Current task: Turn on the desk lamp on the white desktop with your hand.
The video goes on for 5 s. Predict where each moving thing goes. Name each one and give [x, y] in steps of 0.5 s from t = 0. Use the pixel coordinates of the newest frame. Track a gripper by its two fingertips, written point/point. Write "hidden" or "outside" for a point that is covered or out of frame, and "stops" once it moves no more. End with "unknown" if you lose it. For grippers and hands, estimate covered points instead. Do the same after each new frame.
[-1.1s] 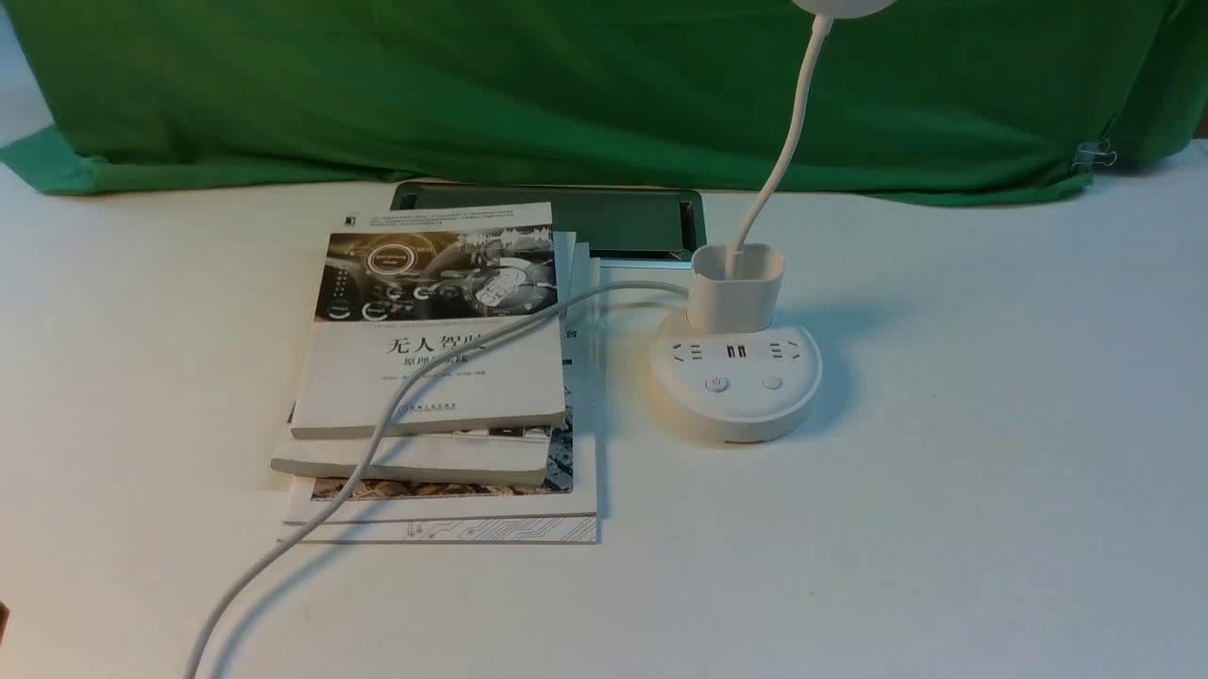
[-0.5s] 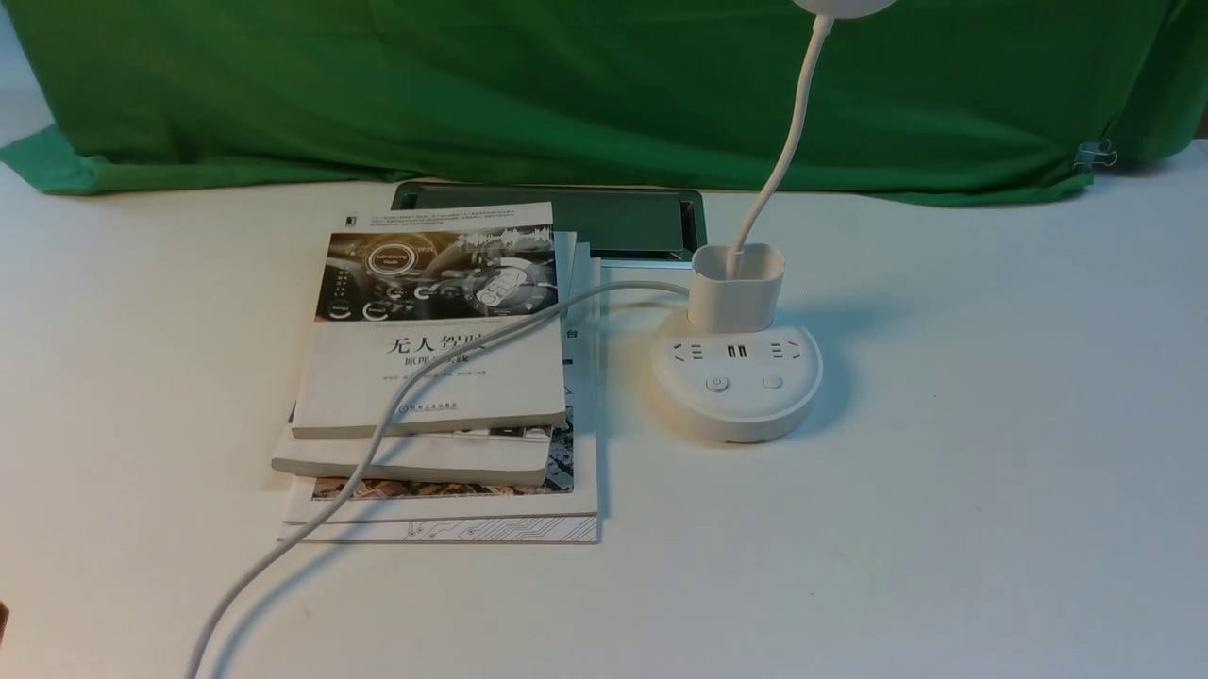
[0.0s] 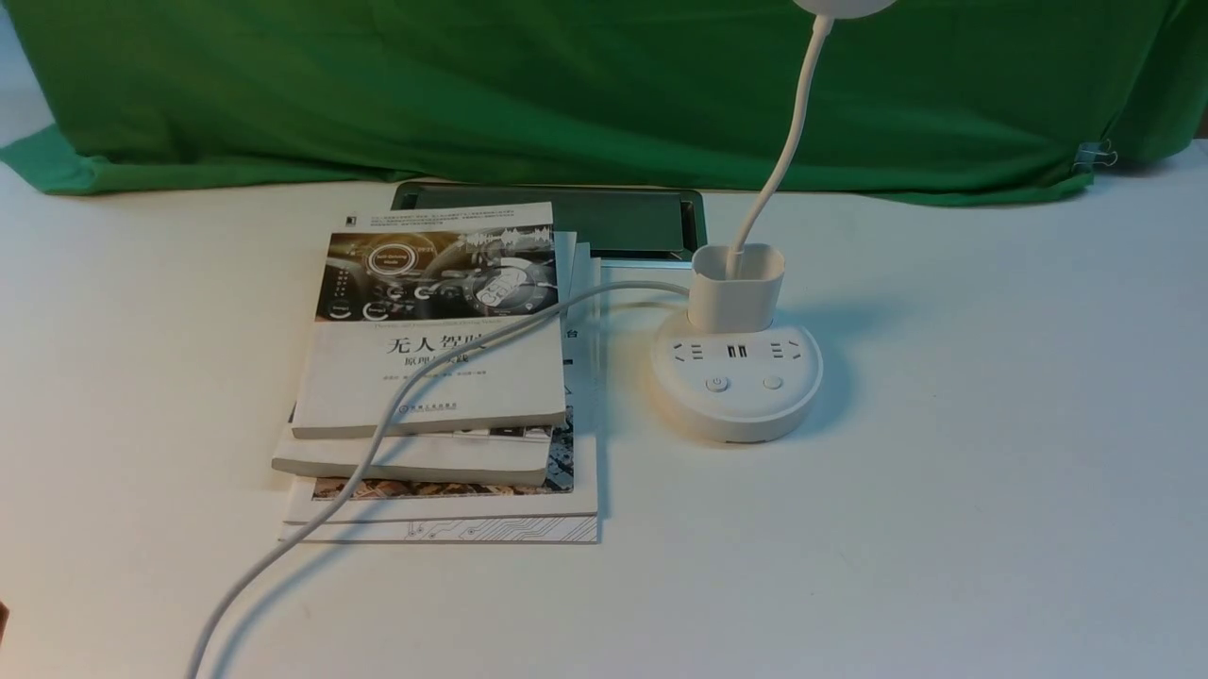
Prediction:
robot's right gripper: outside outside outside outside [911, 323]/[914, 320] [778, 377]/[781, 374] [779, 363]/[782, 361] [777, 374]/[780, 372] [787, 381]/[790, 378] [946, 277]/[952, 274] outside

